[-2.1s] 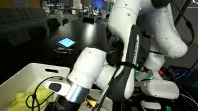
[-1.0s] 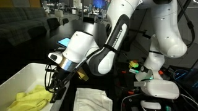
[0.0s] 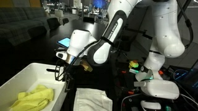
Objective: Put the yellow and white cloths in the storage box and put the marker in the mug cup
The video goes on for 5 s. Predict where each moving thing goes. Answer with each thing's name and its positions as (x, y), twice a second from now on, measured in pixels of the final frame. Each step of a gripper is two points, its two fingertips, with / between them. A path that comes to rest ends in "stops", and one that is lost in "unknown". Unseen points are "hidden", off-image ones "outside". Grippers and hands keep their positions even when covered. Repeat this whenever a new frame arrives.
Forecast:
white storage box: (34, 90) (37, 90) (39, 90) (41, 89) (41, 89) stops
yellow cloth: (33, 99) (36, 99) (39, 98) (42, 97) (42, 97) (42, 97) (43, 97) stops
gripper: (64, 81)/(66, 91) (68, 80)/(71, 89) (72, 78)/(75, 86) (74, 77)/(77, 85) (73, 74)/(76, 82) (74, 69)/(78, 78) (79, 71)/(85, 79) (83, 75)/(89, 82) (85, 77)/(92, 85) (89, 83)/(97, 91) (92, 92)/(101, 99)

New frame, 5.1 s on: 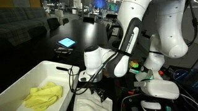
white cloth: (92, 101) (92, 101) (92, 101) (92, 101) (91, 101) (89, 100) (88, 98) (87, 93) (86, 83) (90, 73) (95, 76)
gripper: (93, 94)/(102, 101) (91, 98)/(100, 106) (88, 95)/(95, 104) (86, 95)/(93, 105) (86, 96)/(92, 105) (86, 98)/(88, 102) (89, 96)/(89, 97) (91, 82)/(92, 83) (93, 72)/(92, 73) (94, 62)/(93, 63) (98, 65)/(97, 66)

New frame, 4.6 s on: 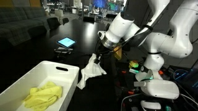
white cloth: (91, 71) (96, 78) (96, 85) (96, 89) (96, 89) (96, 89) (95, 88) (94, 87) (91, 87) (88, 88) (84, 81)
gripper: (95, 61)/(95, 62) (97, 68)/(97, 69) (91, 73)/(91, 81) (88, 75)/(92, 87) (90, 84)/(96, 94) (90, 85)/(96, 94) (87, 83)/(91, 90) (87, 85)/(88, 87) (85, 84)/(86, 85) (79, 78)/(80, 79) (78, 65)/(78, 66)

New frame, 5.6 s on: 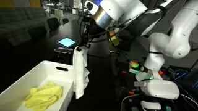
white cloth: (81, 72) (73, 58) (64, 47) (52, 58) (52, 83) (53, 91) stops
gripper: (78, 49)/(78, 49) (74, 35)/(74, 35) (65, 17)/(64, 17) (47, 27)/(46, 28) (52, 38)/(49, 42) (76, 46)/(78, 52) (91, 59)/(93, 65) (92, 70)/(93, 77) (89, 82)/(89, 90) (87, 86)/(86, 95) (84, 88)/(83, 97)

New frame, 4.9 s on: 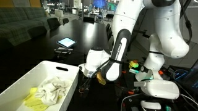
small orange cup: (82, 90) (82, 90) (82, 90) (82, 90) (82, 90) (82, 90) (82, 90) (83, 89) (86, 88) (83, 90) (79, 101)
gripper: (85, 87)/(84, 97) (83, 88)/(82, 99) (83, 88)/(82, 99) (84, 85)/(82, 96) (84, 87)/(83, 97) (84, 87)/(83, 98) (84, 91)/(83, 96) (84, 89)/(84, 95) (87, 87)/(89, 92) (83, 86)/(87, 93) (77, 96)/(82, 103)

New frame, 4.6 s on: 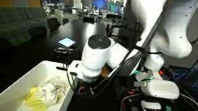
small orange cup: (82, 90) (78, 104) hidden hidden hidden hidden hidden hidden hidden hidden hidden
gripper: (82, 88)/(85, 94) (77, 98)/(82, 106) outside outside outside outside outside outside (60, 97)/outside (68, 75)/(73, 86) (83, 66)/(85, 73)

